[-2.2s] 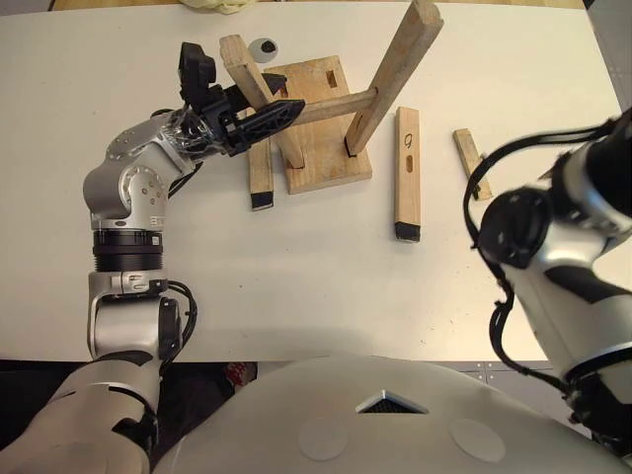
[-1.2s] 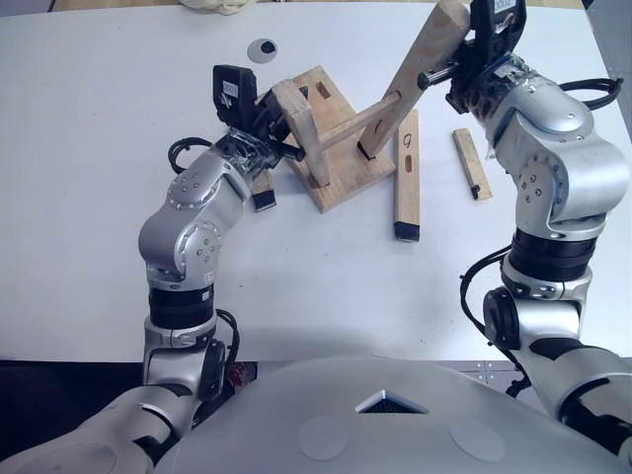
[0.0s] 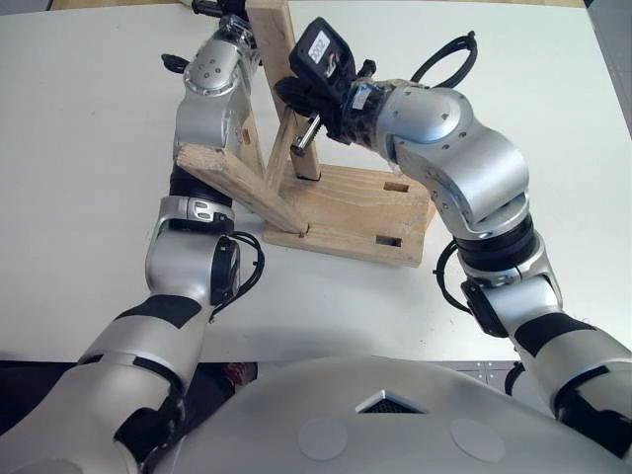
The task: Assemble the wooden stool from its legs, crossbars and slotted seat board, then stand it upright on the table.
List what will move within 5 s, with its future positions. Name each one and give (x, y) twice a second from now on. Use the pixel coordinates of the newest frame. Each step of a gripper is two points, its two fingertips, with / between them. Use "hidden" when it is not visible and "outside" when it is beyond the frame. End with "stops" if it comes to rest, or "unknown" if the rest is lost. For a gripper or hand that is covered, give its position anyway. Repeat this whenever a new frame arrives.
wooden seat board with two legs attached: (306, 180) (306, 178) (320, 196) (333, 184) (347, 172) (360, 162) (362, 156) stops
wooden leg marked 9: (431, 198) (433, 196) (431, 199) (440, 203) (449, 207) (456, 210) (457, 210) (455, 209) (452, 209) stops
left gripper: (235, 0)/(247, 0) (233, 39)/(240, 44) (276, 225)/(278, 234) (286, 204)/(288, 213) (296, 184)/(298, 191) (307, 161)/(309, 168) (262, 67)/(269, 71) (189, 22)/(201, 25) (166, 14)/(192, 15) (142, 5)/(183, 6) (153, 0)/(202, 0)
right gripper: (274, 89)/(278, 81) (397, 137)/(402, 131) (410, 171)/(414, 166) (408, 175)/(412, 170) (407, 180)/(410, 174) (402, 184)/(405, 178) (472, 92)/(485, 78) (510, 166)/(538, 152) outside outside outside

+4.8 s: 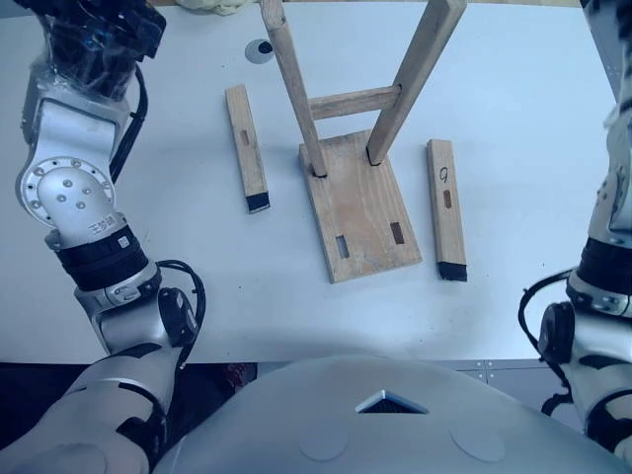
wooden leg with black tip: (248, 148) (248, 148) (248, 148) (248, 148) (248, 148) (248, 147) (248, 146) (237, 140) (225, 134) (234, 130) (247, 125)
short wooden crossbar: hidden hidden (371, 8) hidden (162, 77) (179, 88) (208, 106) (207, 101) (205, 96) (217, 93) (232, 90)
left gripper: (128, 0)/(178, 0) (190, 0)/(239, 0) (252, 0)/(301, 0) outside (134, 59)/(145, 54) (156, 69)/(166, 65) (192, 86)/(201, 83) (195, 84)/(205, 80) (199, 81)/(209, 78) (215, 96)/(230, 94) (235, 114)/(255, 115)
right gripper: outside outside (357, 19)/(395, 0) outside outside outside (617, 0)/(630, 0) (615, 0)/(630, 0) (613, 0)/(630, 0) stops

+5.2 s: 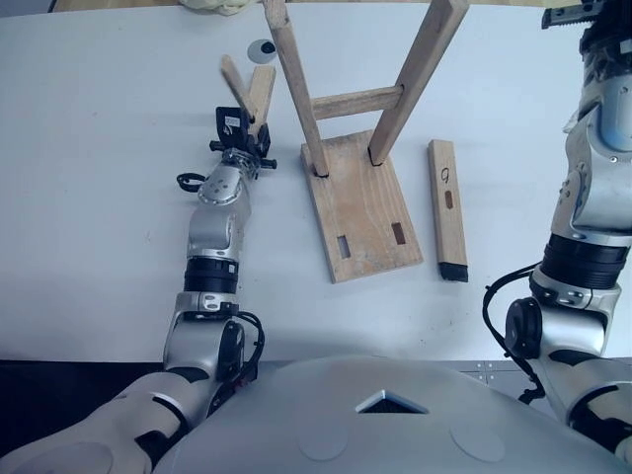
wooden leg with black tip: (253, 123) (253, 123) (255, 125) (254, 123) (244, 111) (228, 60) (299, 35) (364, 17) (388, 13) (401, 13) (465, 39)
short wooden crossbar: (238, 89) (237, 89) (245, 91) (243, 90) (227, 78) (175, 35) hidden hidden hidden hidden (500, 3)
left gripper: (243, 121)/(266, 123) (231, 138)/(252, 141) (232, 144)/(252, 146) (233, 143)/(254, 145) (228, 143)/(251, 144) (213, 98)/(242, 96) (283, 37)/(315, 36) (342, 7)/(372, 25) (362, 7)/(391, 37) (359, 29)/(389, 71) (354, 63)/(368, 103)

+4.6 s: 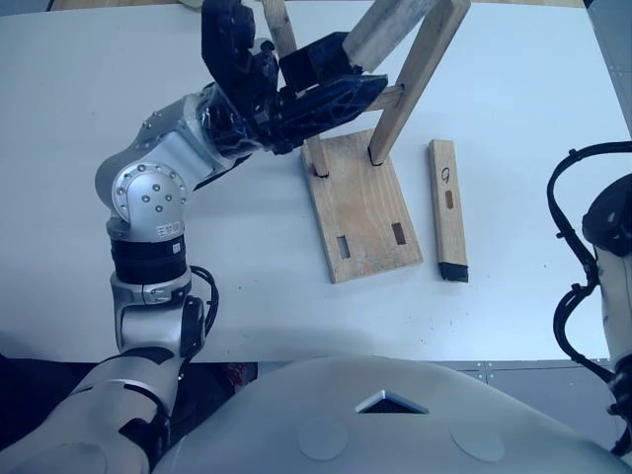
wooden leg with black tip: (403, 14) (480, 45) (500, 106) (493, 139) (489, 153) (491, 155) (491, 156) (489, 156) (488, 155) (482, 160) (475, 169)
short wooden crossbar: hidden (500, 3) (423, 91) (411, 147) (405, 171) (406, 172) (406, 174) (405, 174) (403, 174) (398, 183) (390, 197)
left gripper: (357, 35)/(388, 80) (354, 70)/(363, 109) (338, 153)/(345, 191) (338, 166)/(344, 205) (341, 173)/(346, 212) (341, 177)/(346, 215) (334, 185)/(339, 221) (324, 189)/(331, 223) (315, 193)/(322, 224) (311, 196)/(320, 227) (311, 200)/(320, 229)
right gripper: outside outside (558, 0)/(565, 0) (514, 76)/(514, 59) (496, 111)/(492, 85) (497, 114)/(494, 87) (498, 113)/(494, 88) (495, 113)/(491, 87) (493, 112)/(489, 87) (482, 127)/(478, 98) (467, 152)/(461, 117)

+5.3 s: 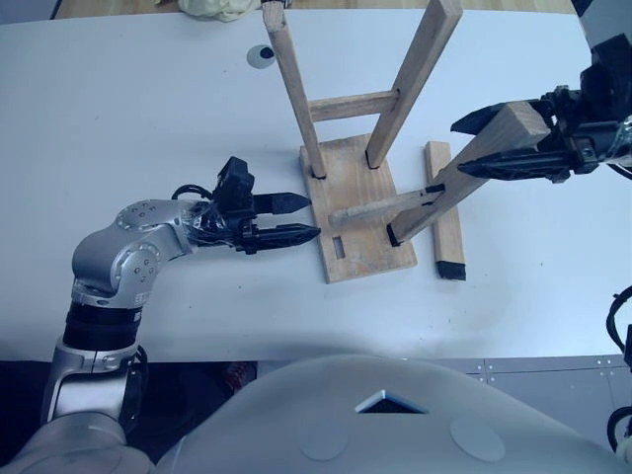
wooden leg with black tip: (470, 174) (457, 193) (462, 187) (463, 185) (462, 187) (462, 187) (463, 189) (463, 190) (464, 190) (463, 193) (447, 198)
wooden leg marked 9: (447, 209) (447, 209) (447, 209) (447, 209) (447, 209) (447, 209) (454, 210) (518, 135) hidden (434, 54) (411, 57)
short wooden crossbar: (385, 206) (375, 221) (377, 213) (378, 212) (377, 217) (377, 217) (377, 218) (377, 219) (378, 220) (377, 221) (361, 222)
left gripper: (311, 201)/(321, 231) (299, 205)/(304, 223) (294, 204)/(298, 216) (291, 201)/(294, 210) (291, 199)/(294, 208) (280, 200)/(284, 209) (267, 185)/(272, 193) (242, 122)/(249, 132) (232, 53)/(242, 87) (236, 8)/(271, 16) (276, 0)/(320, 30)
right gripper: (457, 167)/(450, 128) (439, 202)/(436, 162) (443, 195)/(438, 156) (448, 200)/(441, 156) (455, 214)/(448, 167) (458, 209)/(464, 170) (441, 225)/(459, 196) (510, 172)/(531, 153) outside (471, 126)/(486, 55) (452, 136)/(465, 63)

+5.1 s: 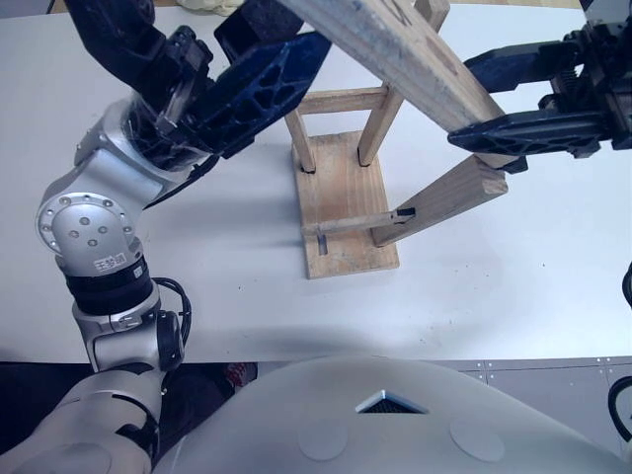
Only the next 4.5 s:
wooden leg marked 9: (405, 57) (393, 55) (384, 47) (351, 55) (281, 90) (211, 125) (211, 154) (244, 166) (244, 167) (252, 175)
left gripper: (286, 0)/(330, 38) (301, 5)/(371, 52) (252, 2)/(306, 20) (216, 9)/(254, 12) (200, 30)/(222, 41) (184, 51)/(190, 71) (184, 89)/(186, 106) (222, 104)/(223, 120) (232, 107)/(234, 131) (248, 123)/(250, 155)
right gripper: (447, 138)/(459, 65) (434, 123)/(446, 59) (433, 115)/(433, 52) (433, 124)/(427, 66) (437, 160)/(431, 108) (442, 196)/(435, 151) (440, 200)/(433, 158) stops

